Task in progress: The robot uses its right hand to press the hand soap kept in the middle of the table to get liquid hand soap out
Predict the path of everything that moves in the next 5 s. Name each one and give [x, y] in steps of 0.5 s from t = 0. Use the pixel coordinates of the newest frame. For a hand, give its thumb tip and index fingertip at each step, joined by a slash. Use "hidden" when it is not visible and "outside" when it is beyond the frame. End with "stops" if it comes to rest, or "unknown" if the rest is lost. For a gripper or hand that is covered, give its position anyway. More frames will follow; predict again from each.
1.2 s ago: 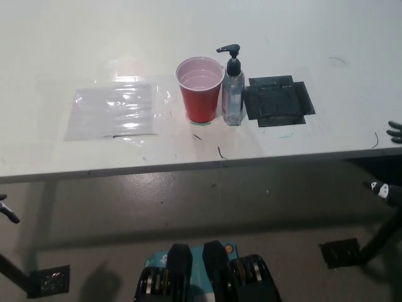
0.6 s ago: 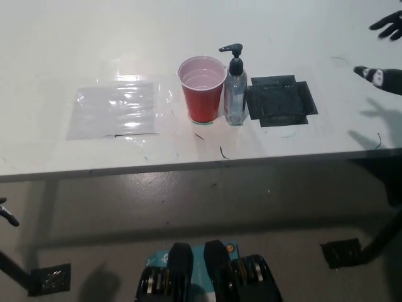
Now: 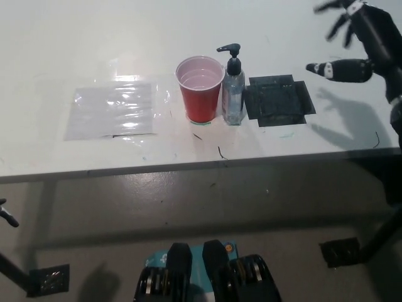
clear soap bottle with black pump: [233, 89] [233, 89] [233, 89] [233, 89] [232, 90] [231, 91] [232, 91] [231, 91] [229, 92] [227, 92] [225, 93]
left robot hand: [18, 225]/[6, 201] [15, 225]/[4, 200] [15, 224]/[4, 199] [14, 223]/[3, 198] [15, 219]/[4, 194] [17, 212]/[7, 187] [18, 206]/[8, 181] [18, 201]/[7, 175] [16, 194]/[5, 168] [15, 186]/[4, 160] [14, 183]/[3, 156]
right robot hand: [307, 67]/[315, 10] [264, 57]/[265, 0] [230, 78]/[209, 4] [222, 101]/[196, 28] [222, 111]/[194, 45] [221, 112]/[188, 49] [229, 114]/[190, 56] [225, 114]/[191, 55] [216, 115]/[190, 51] [213, 118]/[185, 55] [211, 119]/[180, 57]

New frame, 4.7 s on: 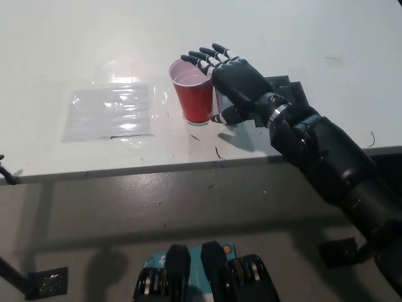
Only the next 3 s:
clear soap bottle with black pump: [225, 93] [225, 93] [232, 90] stops
left robot hand: [14, 184]/[4, 157] [14, 182]/[3, 155] [12, 192]/[1, 165] [11, 203]/[0, 176] [7, 213]/[0, 187] [7, 219]/[0, 193] [6, 218]/[0, 193]
right robot hand: [212, 119]/[182, 57] [211, 118]/[180, 57] [225, 113]/[191, 52] [215, 42]/[193, 0] [256, 30]/[254, 0] [315, 71]/[322, 0] [340, 134]/[364, 56]

